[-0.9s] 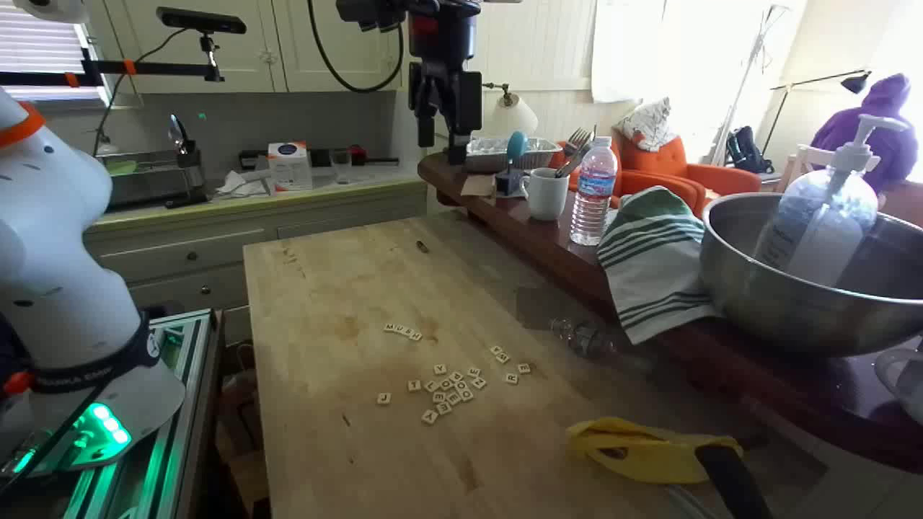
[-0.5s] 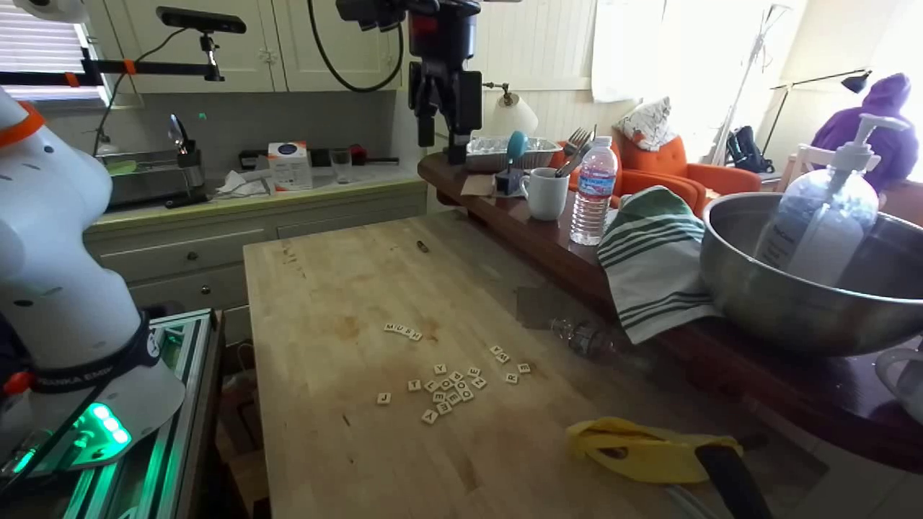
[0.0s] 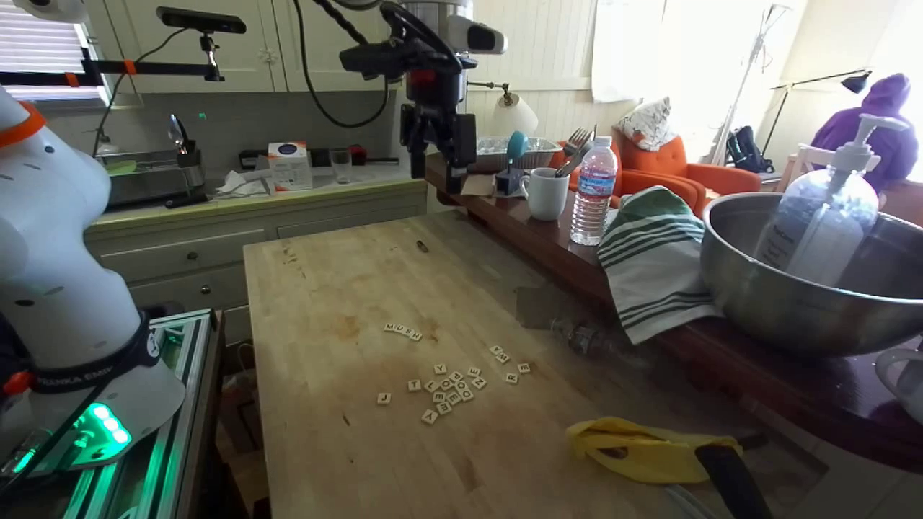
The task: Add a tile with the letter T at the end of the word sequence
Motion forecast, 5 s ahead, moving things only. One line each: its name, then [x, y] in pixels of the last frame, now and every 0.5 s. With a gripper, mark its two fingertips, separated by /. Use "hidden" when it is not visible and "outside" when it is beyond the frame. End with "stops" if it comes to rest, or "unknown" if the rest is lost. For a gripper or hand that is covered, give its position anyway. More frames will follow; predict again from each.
gripper: [453, 194]/[420, 180] [471, 238]/[431, 228] [470, 265]/[427, 256] [469, 272]/[426, 261] [461, 312]/[434, 301] [455, 340]/[453, 339] [448, 356]/[448, 356] [443, 363]/[443, 363] [438, 372]/[437, 372] [440, 371]/[439, 370] [430, 363]/[430, 362]

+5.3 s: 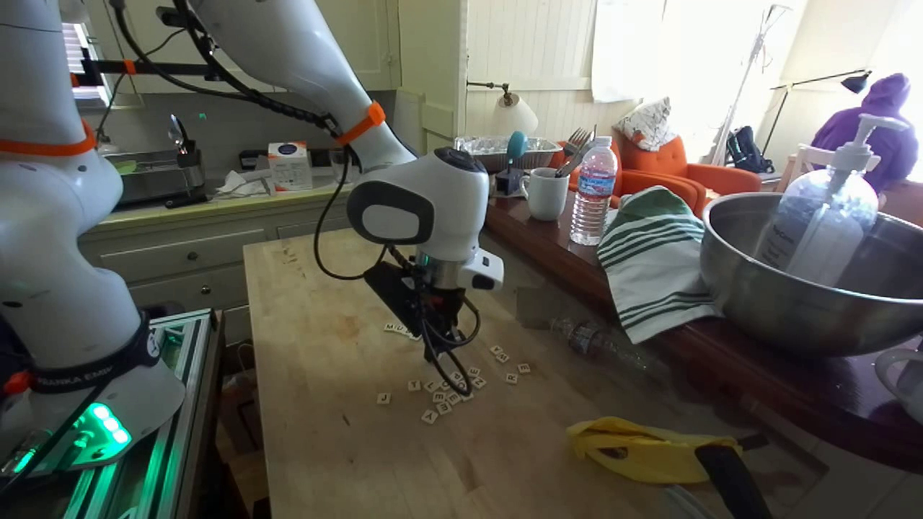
cream letter T tile: [431, 360] [424, 352] [421, 347] [423, 343] stops
gripper: [431, 359]/[431, 358] [422, 350]/[422, 350] [420, 347]/[420, 347] [421, 345]/[421, 345] [418, 342]/[418, 342] [418, 342]/[418, 341] [418, 340]/[418, 340] [431, 332]/[430, 332] [434, 321]/[431, 319] [428, 318]/[402, 305] [420, 307]/[377, 291]

